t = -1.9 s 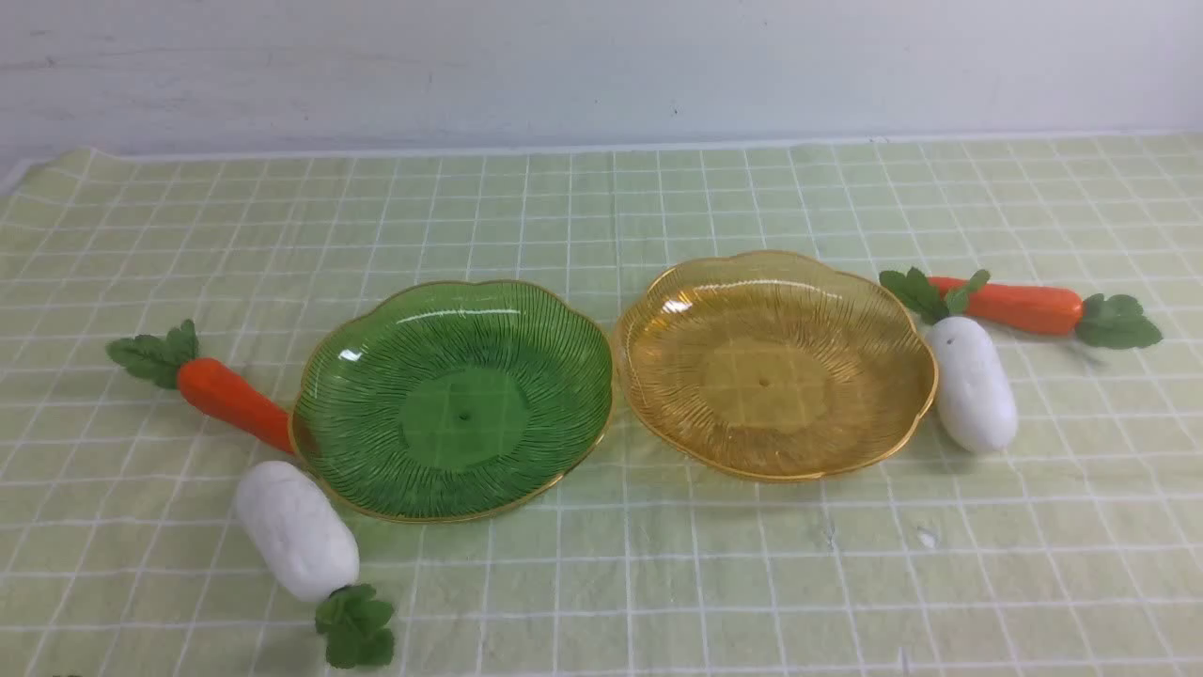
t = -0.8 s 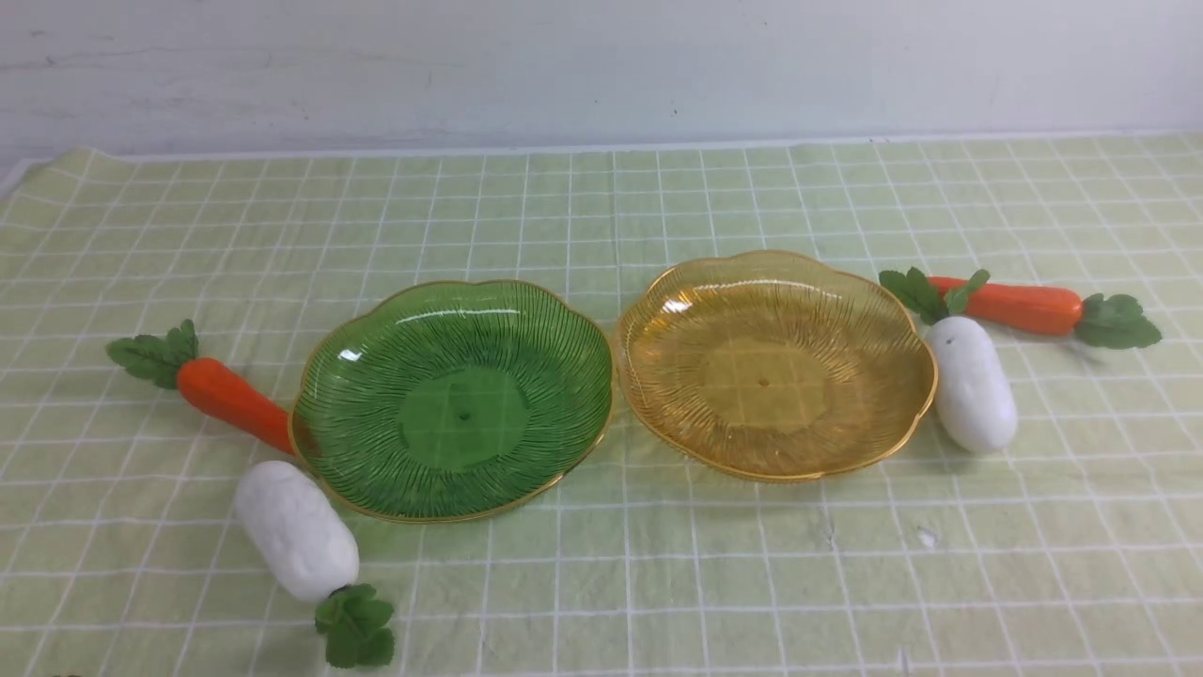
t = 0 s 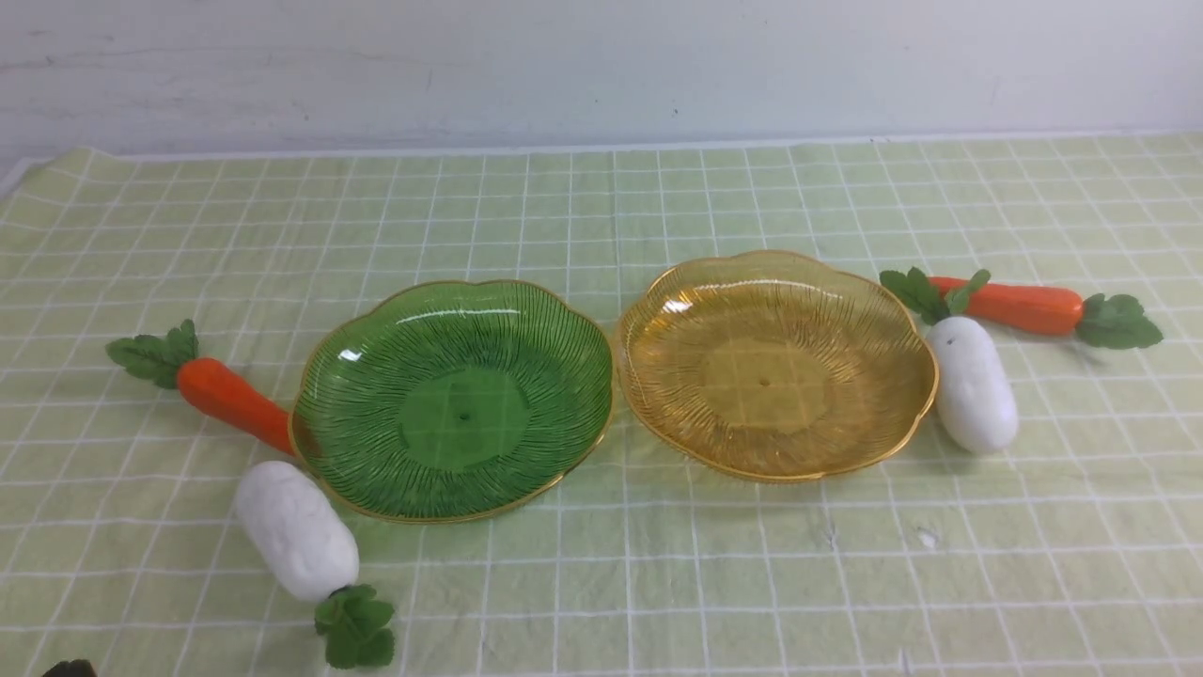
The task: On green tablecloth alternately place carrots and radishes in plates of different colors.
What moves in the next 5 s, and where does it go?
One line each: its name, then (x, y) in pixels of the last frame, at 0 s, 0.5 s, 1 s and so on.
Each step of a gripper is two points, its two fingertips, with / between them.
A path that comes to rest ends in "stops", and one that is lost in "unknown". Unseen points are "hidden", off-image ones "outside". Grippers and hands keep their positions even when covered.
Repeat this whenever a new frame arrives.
white radish with leaves: (966, 369) (966, 369) (966, 369) (966, 369) (966, 369) (965, 367) (964, 366) (1017, 266) (964, 253) (842, 327) (755, 360)
robot's left gripper: outside (130, 628)/(130, 628) (15, 509)/(15, 509) (376, 627)/(376, 627) (380, 569)/(380, 569) stops
robot's right gripper: outside outside outside (1115, 487)/(1117, 487) (995, 402)/(1049, 402) (955, 421)/(1033, 410) (960, 435)/(1019, 426) (1019, 367)/(1083, 350) (897, 329)/(958, 325) (843, 400)/(903, 391) (888, 300)/(966, 282)

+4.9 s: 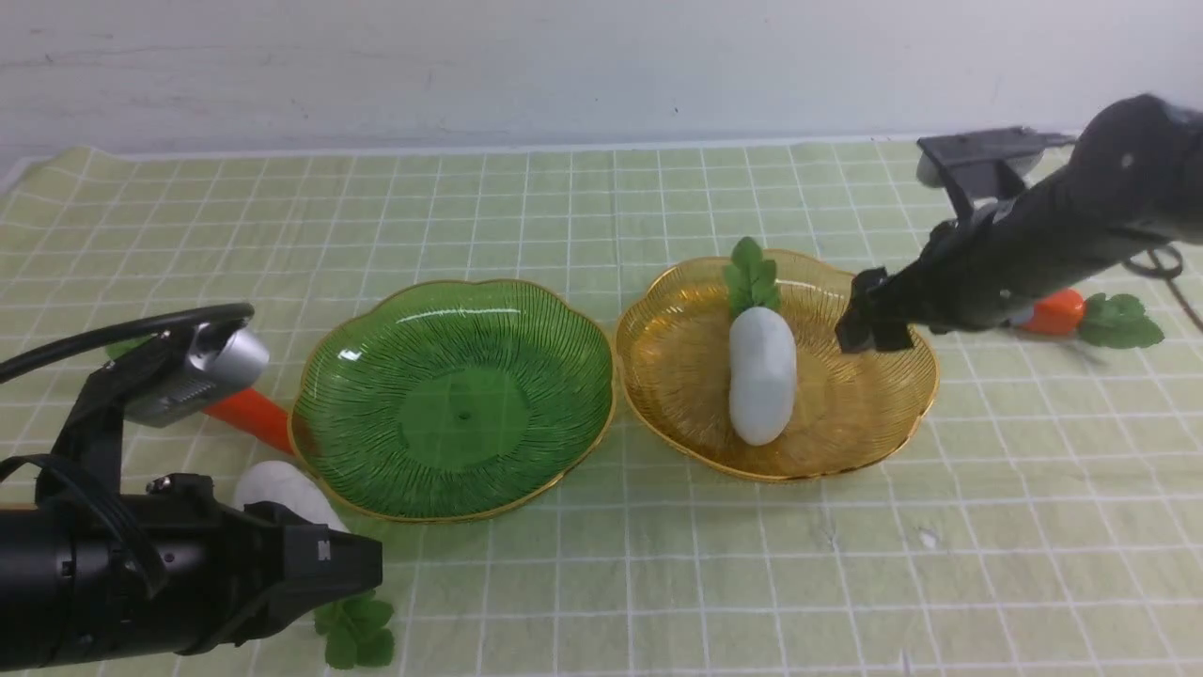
white radish with leaves: (761, 359) (731, 365) stops
orange carrot with leaves: (1040, 310) (1040, 310) (1041, 308) (1042, 309) (1042, 317) (1043, 324) (1043, 330) (1047, 339) (1060, 357) (1059, 361) (1065, 338)
robot's right gripper: (849, 342)/(926, 324) (1003, 288)/(1076, 262) (975, 308)/(1039, 274) (1002, 319)/(1040, 294) (1042, 309)/(1043, 309) (1036, 309)/(1062, 291) (1006, 307)/(1063, 266) (1019, 313)/(1079, 273) (1034, 344)/(1098, 309) (1026, 364)/(1085, 326) (1028, 375)/(1068, 350)

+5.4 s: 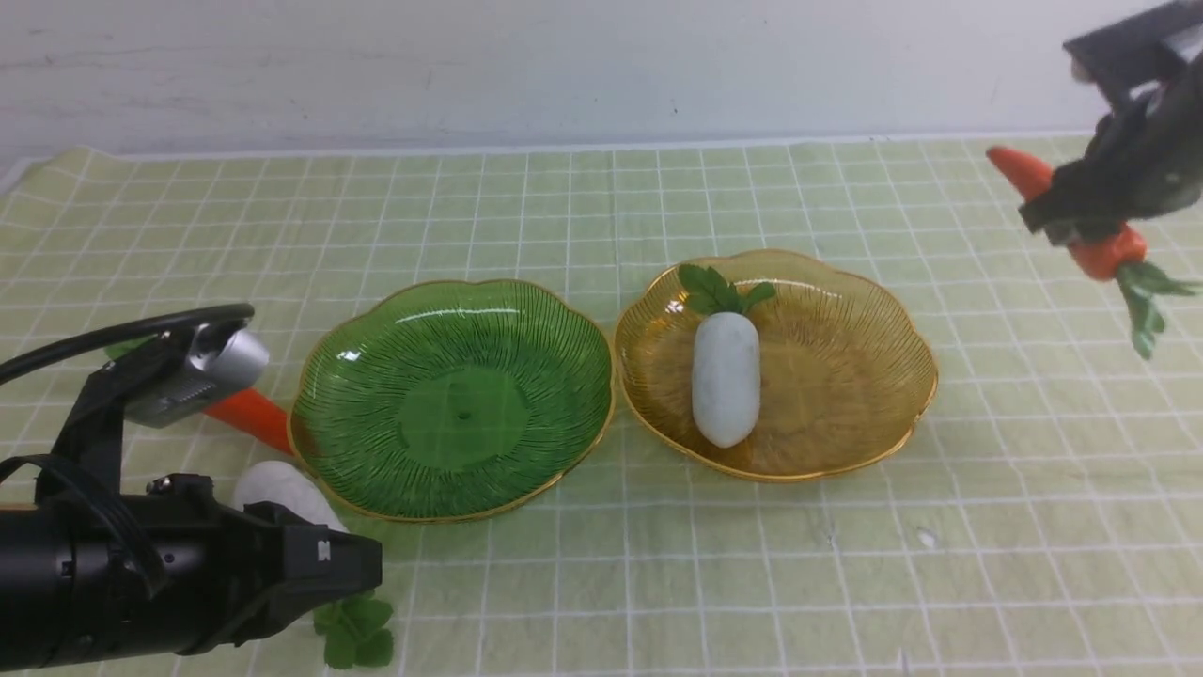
orange carrot with leaves: (1094, 233) (645, 307) (511, 401) stops
white radish with leaves: (308, 553) (308, 553) (308, 553) (308, 553) (308, 553) (307, 555) (271, 564) (235, 567) (252, 564) (236, 571) (240, 537)
robot's left gripper: (372, 565)/(372, 565) (360, 543)/(362, 543) (358, 557)/(373, 554) (205, 550)/(277, 541) (204, 560)/(292, 535) (263, 572)/(338, 534) (203, 596)/(208, 594) (175, 596)/(197, 589) (159, 548)/(251, 506) (191, 550)/(269, 507) (196, 557)/(261, 535)
robot's right gripper: (1056, 235)/(1094, 220) (597, 300)/(625, 293) (486, 350)/(541, 325) (643, 143)/(663, 135) (780, 202)/(780, 202) (910, 397)/(911, 397) (913, 420)/(914, 420) stops

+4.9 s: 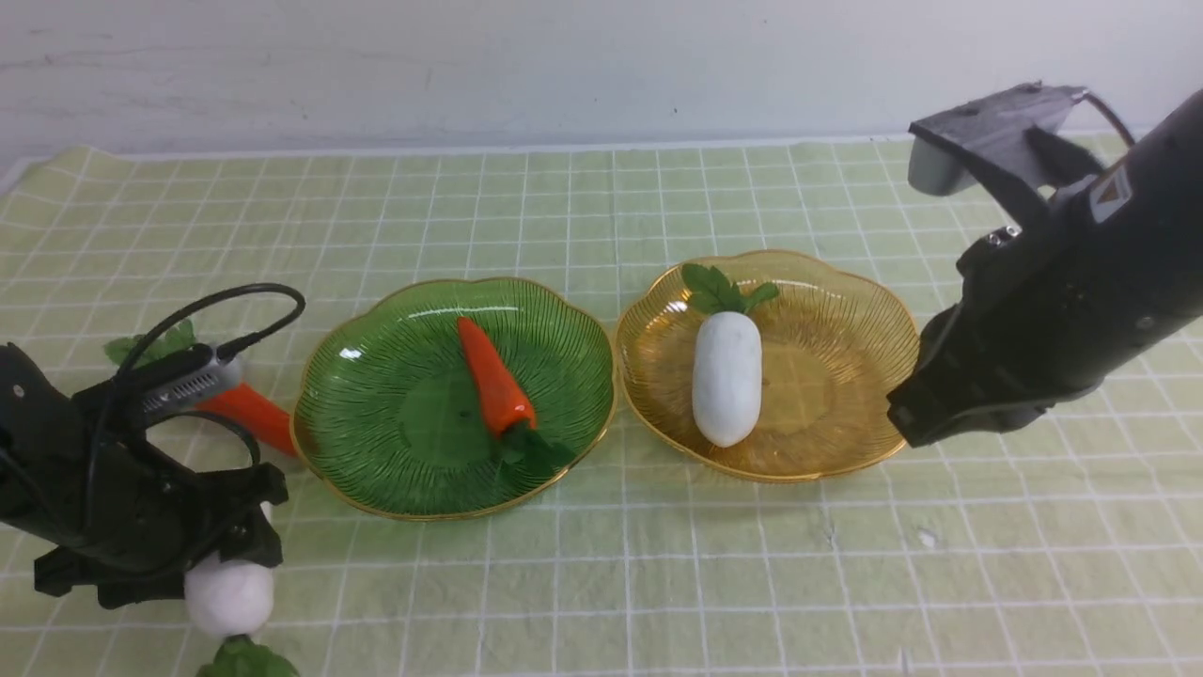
white radish with leaves: (233, 577) (260, 426) (644, 324) (813, 385) stops
orange carrot with leaves: (214, 391) hidden (214, 391) hidden (214, 391) (214, 391) (214, 391) (214, 391) (206, 381) (186, 313) (326, 360)
robot's left gripper: (209, 578)/(272, 551) (231, 421)/(300, 410) (644, 293)/(705, 290) (763, 340)/(836, 329) (655, 179)/(710, 152) (462, 86)/(469, 81) (151, 313)/(152, 312) (184, 395)/(238, 366) (200, 415)/(236, 396) (197, 307)/(240, 297) (406, 394)/(449, 399)
robot's right gripper: (907, 422)/(908, 422) (1000, 400)/(1000, 400) (1182, 559)/(1182, 559) outside outside outside outside (1193, 451)/(1193, 451) (1171, 470)/(1171, 470) (1148, 480)/(1148, 480) outside

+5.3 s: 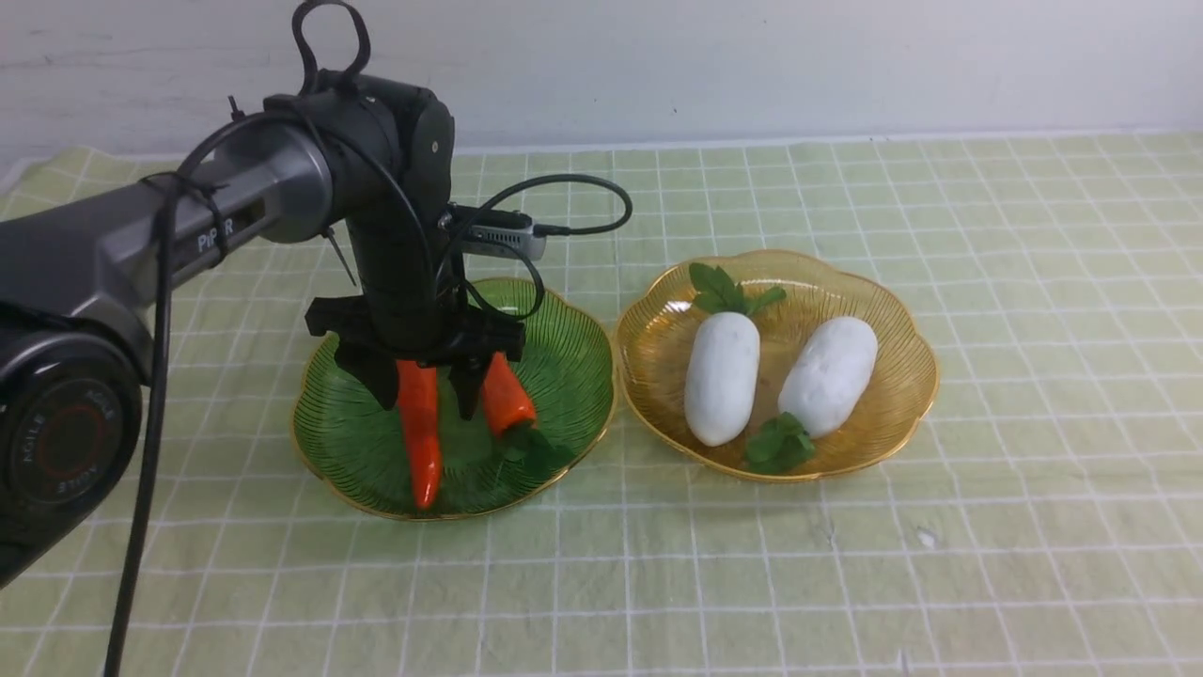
robot's left gripper: (398, 401)/(462, 411) (398, 401)/(463, 410) (419, 403)/(427, 404) (416, 343)/(416, 343) (375, 220)/(375, 220) (301, 107)/(301, 107) (275, 75)/(275, 75) (138, 162)/(138, 162) (34, 473)/(34, 473) (102, 553)/(102, 553) (144, 662)/(144, 662)

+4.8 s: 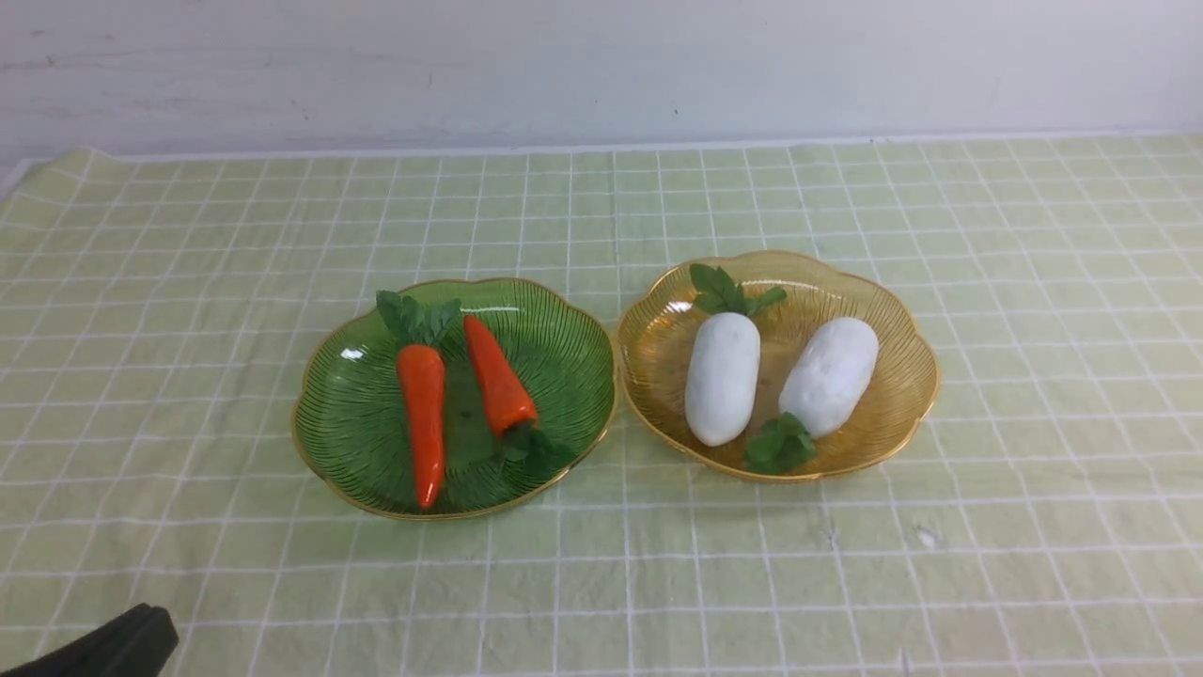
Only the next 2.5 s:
robot's left gripper: (165, 627)/(165, 627) outside outside stops

